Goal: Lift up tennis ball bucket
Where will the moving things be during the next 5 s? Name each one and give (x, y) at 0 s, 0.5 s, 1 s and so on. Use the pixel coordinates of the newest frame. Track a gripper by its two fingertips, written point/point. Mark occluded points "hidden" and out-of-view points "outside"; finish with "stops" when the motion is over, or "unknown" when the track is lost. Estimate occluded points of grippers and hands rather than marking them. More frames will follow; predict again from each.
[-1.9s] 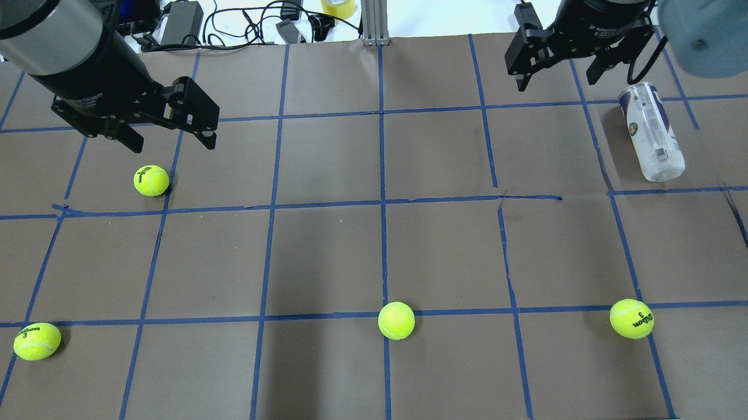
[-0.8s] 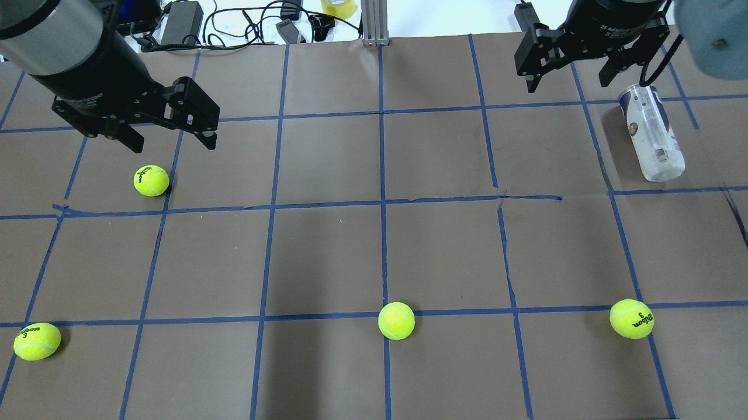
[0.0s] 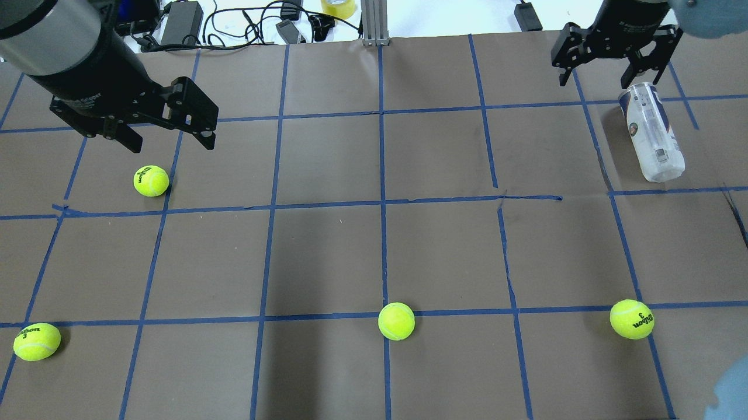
white tennis ball can: (651, 132) (651, 132) (651, 132) (651, 132) (651, 132) (651, 132) (651, 132) (651, 132) (624, 130) (591, 128) (542, 131)
robot's right gripper: (564, 82)/(620, 84) (607, 75)/(656, 78) (628, 83)/(673, 83) (630, 100)/(672, 97) (624, 107)/(664, 102) (617, 105)/(655, 101) (617, 107)/(652, 103) (620, 109)/(650, 106) (618, 103)/(650, 102) (570, 98)/(602, 93) (494, 108)/(523, 95)

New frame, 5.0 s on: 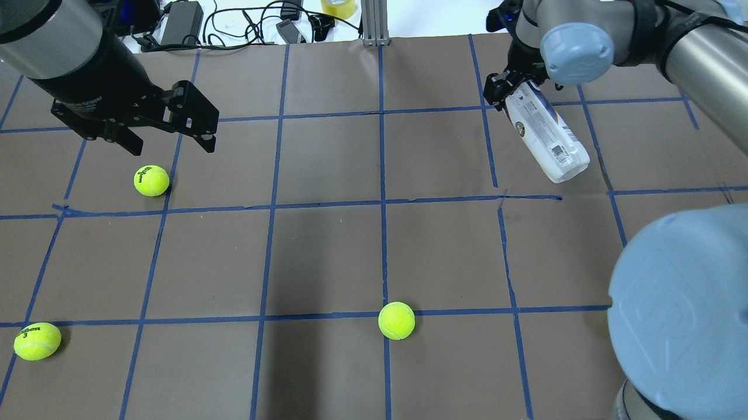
white tennis ball can: (545, 131) (486, 134) (434, 146) (398, 164) (378, 175) (370, 180) (365, 183) stops
robot's left gripper: (144, 150)/(210, 146) (144, 150)/(210, 146) (143, 150)/(210, 146) (146, 149)/(211, 145) (150, 149)/(215, 145) (150, 149)/(215, 145) (150, 150)/(215, 146) (148, 149)/(211, 144) (152, 145)/(214, 140) (162, 138)/(218, 134) (189, 139)/(236, 134)
robot's right gripper: (498, 107)/(526, 95) (428, 121)/(451, 100) (376, 146)/(388, 118) (346, 184)/(348, 154) (332, 195)/(331, 166) (327, 198)/(328, 169) (322, 196)/(325, 166) (320, 197)/(328, 163) (321, 200)/(330, 163) (323, 191)/(332, 154) (343, 168)/(355, 130)

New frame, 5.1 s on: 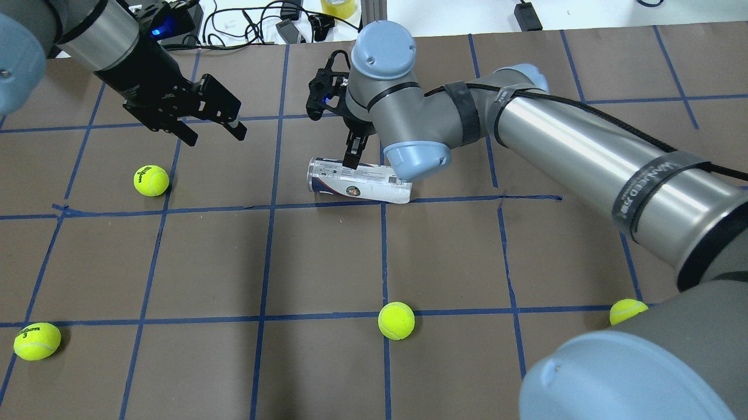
white tennis ball can: (360, 181) (361, 173) (361, 173) (361, 173) (361, 173) (361, 173) (363, 173) (359, 162) (353, 141) (329, 132) (290, 129)
robot's left gripper: (198, 142)/(243, 136) (239, 143)/(274, 137) (280, 148)/(307, 137) (301, 149)/(323, 135) (311, 161)/(329, 147) (321, 164)/(337, 146) (329, 160)/(338, 148) (333, 139)/(333, 139) (333, 110)/(333, 110) (320, 100)/(320, 100) (297, 103)/(297, 103)
robot's right gripper: (352, 159)/(364, 121) (414, 132)/(431, 95) (471, 128)/(496, 93) (496, 124)/(539, 97) (499, 112)/(556, 100) (512, 92)/(578, 91) (514, 104)/(579, 107) (516, 104)/(583, 108) (523, 101)/(592, 104) (530, 98)/(601, 101) (532, 99)/(604, 102)

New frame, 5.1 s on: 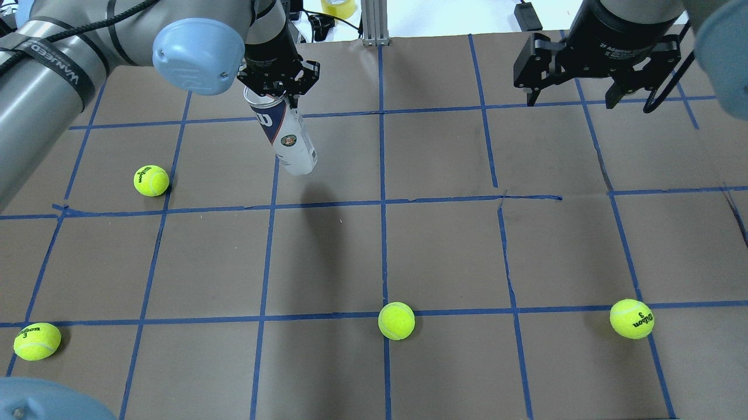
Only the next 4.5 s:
white tennis ball can: (282, 128) (291, 122) (306, 119) (301, 122) stops
robot's left gripper: (292, 103)/(292, 103) (304, 99)/(304, 99) (319, 102)/(319, 102) (311, 103)/(328, 106) (289, 91)/(336, 98) (270, 95)/(324, 103) (244, 148)/(302, 157) (151, 145)/(215, 151) (130, 138)/(194, 141) (133, 133)/(196, 135)

